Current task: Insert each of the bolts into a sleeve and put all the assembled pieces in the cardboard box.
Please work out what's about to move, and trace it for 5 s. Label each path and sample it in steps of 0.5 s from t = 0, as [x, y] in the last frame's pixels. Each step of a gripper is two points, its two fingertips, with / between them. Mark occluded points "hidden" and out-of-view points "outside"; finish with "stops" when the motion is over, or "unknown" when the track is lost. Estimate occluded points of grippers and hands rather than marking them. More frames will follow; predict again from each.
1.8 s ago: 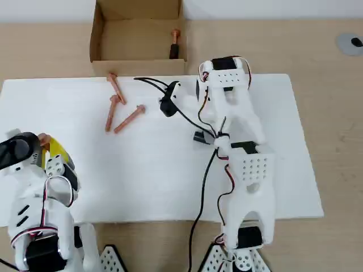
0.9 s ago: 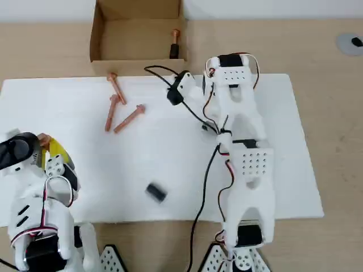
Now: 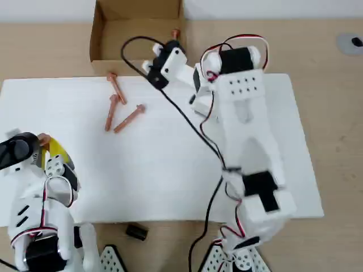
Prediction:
copper bolt: [48, 144] [39, 142] [44, 128] [51, 116] [73, 116] [113, 120] [123, 116] [127, 120] [130, 122] [132, 124] [135, 124]
left gripper: [40, 142]/[49, 138] [30, 138]/[41, 132] [32, 122]/[45, 116] [37, 108]/[51, 102] [60, 107]/[74, 104] [101, 109]/[117, 110] [109, 105]/[127, 109] [112, 111]/[130, 110] [114, 113]/[132, 111] [116, 115]/[134, 112] [119, 115]/[137, 112]
right gripper: [213, 122]/[221, 112] [200, 113]/[209, 105] [188, 114]/[199, 107] [171, 119]/[183, 112] [142, 136]/[154, 128] stops

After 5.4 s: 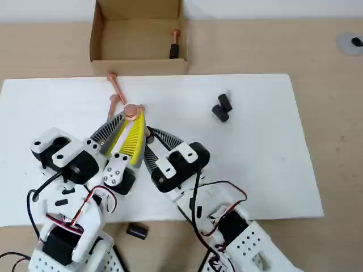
copper bolt: [139, 122] [141, 123] [143, 124] [144, 130] [150, 137] hidden hidden hidden hidden hidden [165, 46]
black sleeve: [148, 135] hidden hidden hidden [150, 138] hidden hidden hidden hidden hidden [165, 53]
left gripper: [125, 112]/[142, 111] [129, 111]/[146, 112] [132, 110]/[151, 113] [128, 109]/[149, 113] [105, 112]/[129, 116] [89, 114]/[113, 116] [73, 117]/[97, 117] [70, 120]/[93, 119] [75, 122]/[97, 121] [89, 116]/[110, 117] [113, 106]/[130, 114]
right gripper: [142, 138]/[154, 129] [142, 138]/[154, 129] [142, 138]/[154, 129] [141, 139]/[154, 130] [143, 131]/[156, 122] [150, 93]/[162, 87] [157, 55]/[168, 52] [159, 44]/[171, 42] [159, 51]/[171, 49] [164, 50]/[179, 48] [221, 52]/[239, 52]

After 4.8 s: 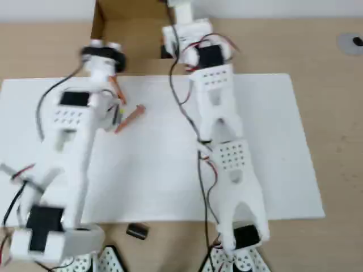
copper bolt: [130, 118] [130, 118] [129, 117] [131, 140] [133, 164] hidden hidden [49, 128] stops
copper bolt: [116, 88] hidden hidden hidden hidden [123, 92] stops
left gripper: [102, 108]/[121, 112] [118, 102]/[134, 110] [125, 99]/[140, 106] [131, 99]/[144, 104] [125, 91]/[137, 94] [101, 68]/[116, 70] [72, 80]/[88, 84] [41, 101]/[57, 108] [39, 125]/[37, 139] [34, 128]/[27, 145] [35, 123]/[30, 138]
right gripper: [170, 47]/[187, 44] [275, 57]/[292, 60] [315, 64]/[332, 70] [318, 67]/[336, 73] [319, 67]/[336, 73] [319, 67]/[336, 73] [316, 67]/[333, 73] [311, 67]/[328, 73] [307, 68]/[324, 73] stops

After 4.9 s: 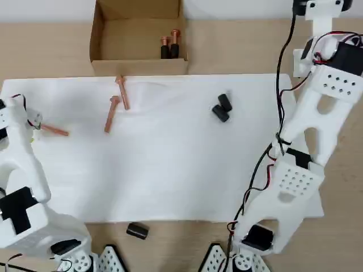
copper bolt: [49, 128] [49, 128] [53, 124] [54, 121] [54, 120] [54, 120] [54, 121] [54, 123] [53, 122] [54, 117] [64, 116]
left gripper: [36, 125]/[31, 140] [28, 115]/[23, 129] [41, 122]/[36, 139] [39, 109]/[46, 108] [38, 107]/[50, 96] [35, 117]/[44, 109] [36, 118]/[43, 111] [38, 119]/[44, 114] [38, 117]/[44, 113] [41, 113]/[49, 109] [54, 112]/[65, 108]
right gripper: [307, 68]/[324, 73] [307, 68]/[324, 73] [307, 68]/[324, 73] [307, 68]/[324, 73] [307, 68]/[324, 73] [303, 69]/[320, 72] [297, 70]/[314, 70] [297, 70]/[314, 70] [297, 70]/[314, 70] [283, 81]/[301, 80] [250, 107]/[268, 103]

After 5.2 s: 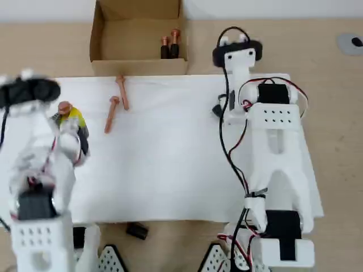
copper bolt: [68, 115] [74, 126] [74, 127] [74, 127] [75, 128] [75, 129] [75, 129] [77, 135] [77, 135] [89, 134] [89, 134]
black sleeve: [225, 103] hidden hidden hidden hidden hidden hidden [307, 96] [356, 101] hidden hidden
left gripper: [60, 112]/[72, 108] [66, 124]/[78, 118] [66, 125]/[79, 119] [66, 125]/[79, 119] [67, 126]/[79, 120] [67, 126]/[79, 121] [67, 126]/[79, 121] [69, 134]/[82, 128] [69, 134]/[82, 128] [81, 133]/[94, 128] [81, 133]/[94, 128]
right gripper: [237, 117]/[255, 113] [221, 111]/[237, 101] [220, 110]/[235, 98] [221, 110]/[235, 97] [221, 110]/[230, 98] [222, 102]/[231, 91] [225, 98]/[235, 88] [226, 113]/[239, 99] [212, 121]/[225, 107] [208, 118]/[221, 103] [208, 118]/[220, 105]

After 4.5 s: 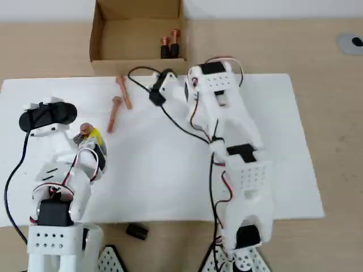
copper bolt: [89, 134] [89, 134] [89, 134] [89, 134] [89, 134] [89, 134] [95, 126] [106, 113] [116, 100] [116, 105] [116, 111]
black sleeve: hidden hidden hidden hidden hidden hidden hidden hidden [210, 126] [184, 137] [157, 148]
left gripper: [81, 133]/[94, 128] [81, 133]/[94, 128] [81, 133]/[94, 128] [81, 133]/[94, 128] [81, 133]/[94, 128] [81, 133]/[94, 128] [87, 123]/[100, 119] [96, 107]/[111, 106] [105, 92]/[122, 92] [103, 98]/[120, 97] [100, 105]/[117, 102]
right gripper: [208, 118]/[221, 103] [208, 118]/[220, 105] [209, 118]/[218, 107] [209, 117]/[218, 106] [209, 116]/[217, 106] [211, 102]/[220, 92] [211, 101]/[221, 92] [207, 115]/[219, 109] [204, 130]/[217, 125] [178, 141]/[190, 134] [151, 152]/[164, 143]

